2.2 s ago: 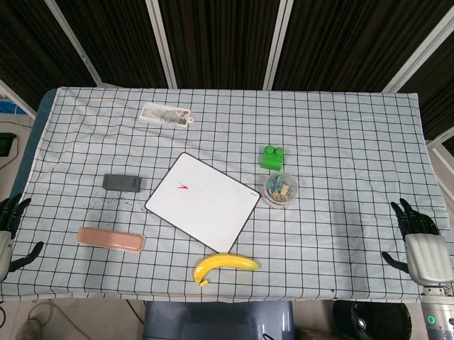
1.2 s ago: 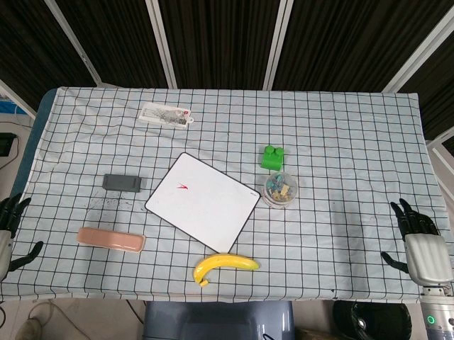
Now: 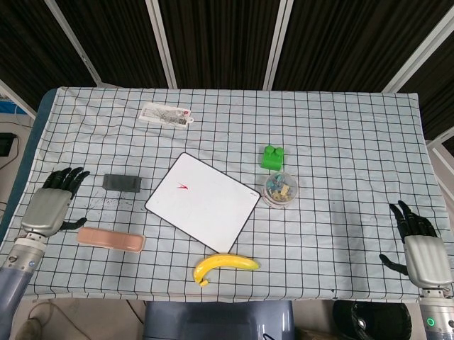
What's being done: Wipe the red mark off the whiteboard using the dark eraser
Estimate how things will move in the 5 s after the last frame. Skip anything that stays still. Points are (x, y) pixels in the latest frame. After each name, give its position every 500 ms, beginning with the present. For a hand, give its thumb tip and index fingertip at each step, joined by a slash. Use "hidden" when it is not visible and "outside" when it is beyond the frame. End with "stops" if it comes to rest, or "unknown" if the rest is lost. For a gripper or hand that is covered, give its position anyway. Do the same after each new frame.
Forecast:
dark gray eraser: (122, 183) (122, 183) (122, 183) (122, 183) (122, 183) (122, 183) (123, 181) (133, 174) (155, 171) (174, 177) (179, 182)
left robot hand: (85, 220)/(89, 172) (98, 196)/(101, 151) (107, 194)/(114, 153) (113, 194)/(121, 160) (116, 193)/(126, 166) (118, 193)/(127, 172) (121, 191)/(129, 171) (128, 184)/(138, 164) (148, 181)/(160, 161) (167, 188)/(181, 168) (172, 193)/(187, 172)

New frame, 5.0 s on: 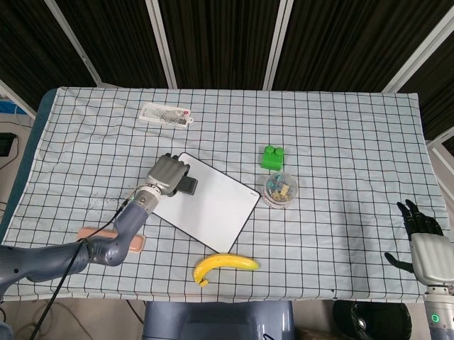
dark gray eraser: (179, 182) (184, 181) (187, 183) (183, 189) (183, 185) (185, 180) (160, 177) (116, 174) (111, 172) (120, 177) (121, 178)
left robot hand: (172, 193)/(187, 172) (177, 192)/(193, 171) (179, 194)/(195, 174) (176, 200)/(192, 179) (176, 196)/(192, 175) (178, 190)/(195, 170) (153, 187)/(168, 166) (109, 184)/(123, 163) (104, 183)/(117, 162) (115, 187)/(132, 160) (96, 195)/(113, 154)

